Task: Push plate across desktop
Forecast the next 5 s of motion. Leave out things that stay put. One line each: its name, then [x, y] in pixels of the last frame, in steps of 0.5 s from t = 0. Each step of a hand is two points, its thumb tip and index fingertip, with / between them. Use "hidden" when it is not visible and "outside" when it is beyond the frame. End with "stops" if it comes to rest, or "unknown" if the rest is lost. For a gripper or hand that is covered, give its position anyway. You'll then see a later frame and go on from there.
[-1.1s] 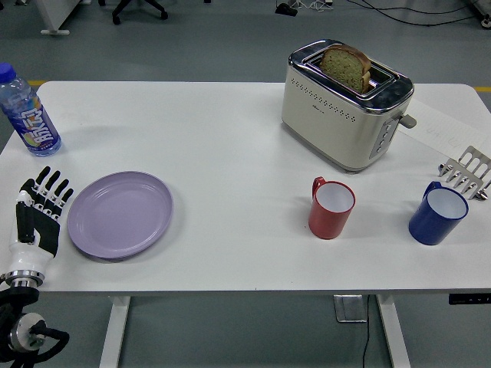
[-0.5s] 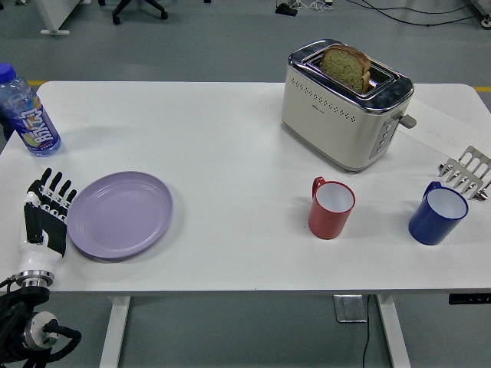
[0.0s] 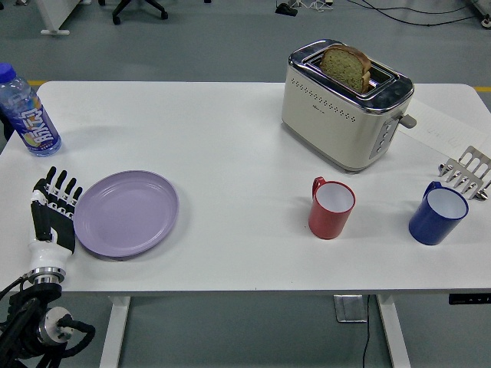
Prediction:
purple plate: [126, 213] [139, 211] [154, 209] [163, 210] [170, 210] [180, 211] [196, 213] [217, 219] [234, 226] [244, 230] [248, 232]
black and white robot hand: [44, 180]/[54, 168] [60, 179]/[69, 166] [76, 178]/[86, 166] [86, 176]/[95, 163] [93, 174]/[102, 162] [106, 179]/[116, 166] [124, 179]/[133, 167] [145, 182]/[156, 169] [162, 185]/[174, 173] [172, 185]/[185, 173] [170, 181]/[182, 168]

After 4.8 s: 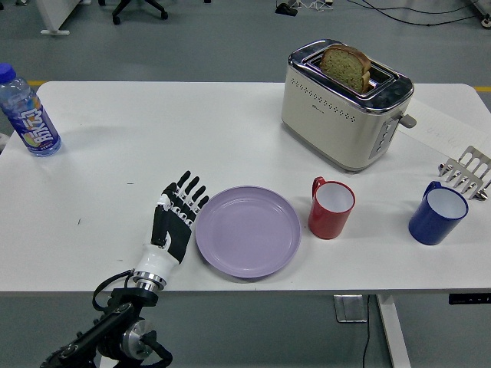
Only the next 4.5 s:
black and white robot hand: [176, 184]/[189, 172] [160, 176]/[172, 163] [81, 154]/[94, 140] [19, 156]/[36, 143] outside outside outside outside outside outside

